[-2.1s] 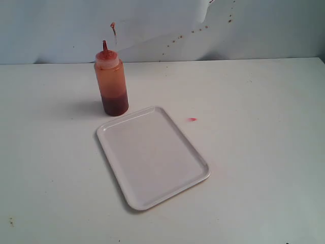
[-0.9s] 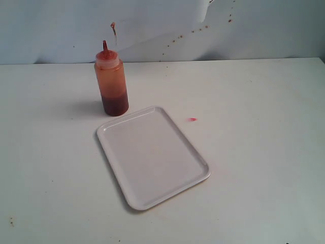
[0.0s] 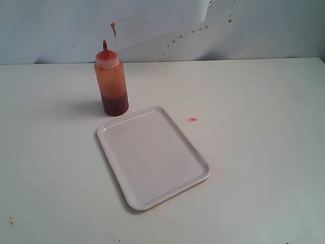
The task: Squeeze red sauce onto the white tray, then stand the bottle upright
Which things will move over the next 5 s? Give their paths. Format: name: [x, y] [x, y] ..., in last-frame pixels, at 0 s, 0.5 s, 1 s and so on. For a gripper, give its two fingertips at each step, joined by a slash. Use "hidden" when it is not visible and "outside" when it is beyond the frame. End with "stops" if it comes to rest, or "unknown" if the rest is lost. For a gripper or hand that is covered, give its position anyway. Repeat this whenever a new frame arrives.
robot's left gripper: outside outside outside outside outside outside outside outside [77, 89]/[77, 89] [101, 95]/[101, 95] [101, 107]/[101, 107]

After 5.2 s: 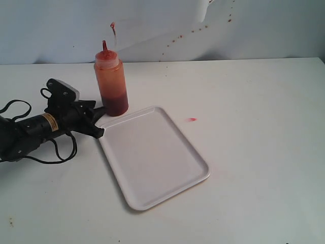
red sauce squeeze bottle: [111, 83] [111, 83] [111, 83] [111, 83] [110, 83] [105, 79] [82, 77] [49, 86] [74, 93] [90, 109] [98, 107]
robot's left gripper: [97, 104]/[106, 110] [88, 98]/[117, 112] [100, 93]/[126, 102] [107, 89]/[131, 100] [114, 92]/[130, 100] [114, 89]/[129, 98] [90, 76]/[108, 87] [50, 97]/[76, 107] [56, 93]/[82, 112] [64, 100]/[79, 125] [74, 81]/[74, 106]

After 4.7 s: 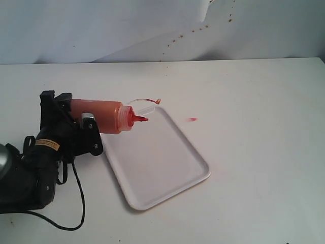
red sauce squeeze bottle: [96, 116] [99, 101] [95, 85] [91, 87] [89, 82] [95, 82] [96, 82] [96, 82] [99, 83] stops
robot's left gripper: [69, 95]/[77, 121] [78, 72]/[75, 96] [71, 54]/[70, 80] [67, 58]/[66, 85] [60, 50]/[61, 78] [70, 48]/[70, 75] [72, 48]/[71, 75] [72, 48]/[71, 75] [75, 48]/[73, 74] [78, 48]/[76, 74] [78, 48]/[76, 74]
robot's right gripper: outside outside outside outside outside outside outside outside outside [260, 77]/[260, 77] [182, 43]/[182, 43]

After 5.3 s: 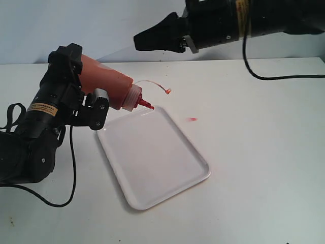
red sauce squeeze bottle: [101, 84] [103, 83] [105, 83] [105, 83] [105, 83] [105, 83] [105, 83] [105, 83] [108, 81] [114, 75] [116, 74]
robot's left gripper: [78, 48]/[76, 74] [79, 47]/[76, 73] [84, 47]/[81, 73] [84, 47]/[81, 73] [84, 47]/[81, 73] [84, 47]/[81, 73] [84, 47]/[81, 73] [84, 47]/[81, 73] [87, 44]/[84, 69] [95, 39]/[91, 64] [96, 39]/[91, 64]
robot's right gripper: [136, 42]/[136, 42] [159, 36]/[159, 36] [154, 40]/[168, 29] [132, 65]/[147, 51] [116, 77]/[130, 59] [112, 91]/[127, 72] [100, 101]/[115, 79] [103, 98]/[113, 82] [104, 97]/[114, 81] [117, 92]/[130, 71] [116, 92]/[129, 71]

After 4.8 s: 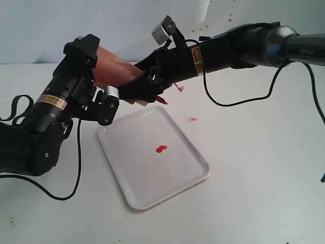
red sauce squeeze bottle: [116, 74] [116, 74] [116, 74] [116, 74] [116, 75] [116, 75] [115, 75] [112, 74] [107, 77] [106, 80] [108, 83]
robot's left gripper: [95, 39]/[91, 64] [95, 38]/[91, 63] [95, 38]/[91, 63] [96, 38]/[92, 63] [96, 38]/[92, 63] [96, 38]/[92, 63] [95, 38]/[91, 63] [89, 38]/[86, 63] [86, 45]/[84, 71] [80, 60]/[88, 88] [80, 63]/[91, 91]
robot's right gripper: [116, 93]/[130, 72] [115, 86]/[128, 64] [113, 84]/[128, 66] [106, 86]/[117, 73] [106, 86]/[117, 73] [106, 86]/[117, 73] [103, 88]/[118, 72] [111, 88]/[125, 67] [128, 61]/[144, 41] [168, 29]/[169, 29] [177, 42]/[177, 42]

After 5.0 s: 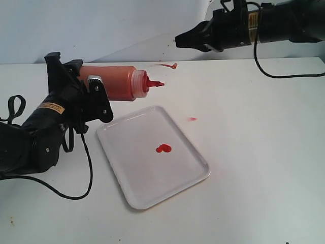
red sauce squeeze bottle: [108, 83] [109, 83] [109, 81] [72, 64] [50, 55] [82, 71] [90, 79] [93, 81] [93, 82] stops
robot's left gripper: [80, 63]/[91, 91] [83, 62]/[93, 90] [82, 62]/[94, 90] [59, 54]/[90, 66] [66, 71]/[88, 73] [88, 85]/[107, 89] [96, 90]/[113, 96] [97, 92]/[114, 98] [96, 94]/[114, 100] [97, 94]/[114, 101] [96, 94]/[120, 103]
robot's right gripper: [177, 42]/[177, 42] [207, 63]/[207, 63] [256, 103]/[256, 103] [291, 136]/[291, 136] [297, 127]/[297, 127] stops

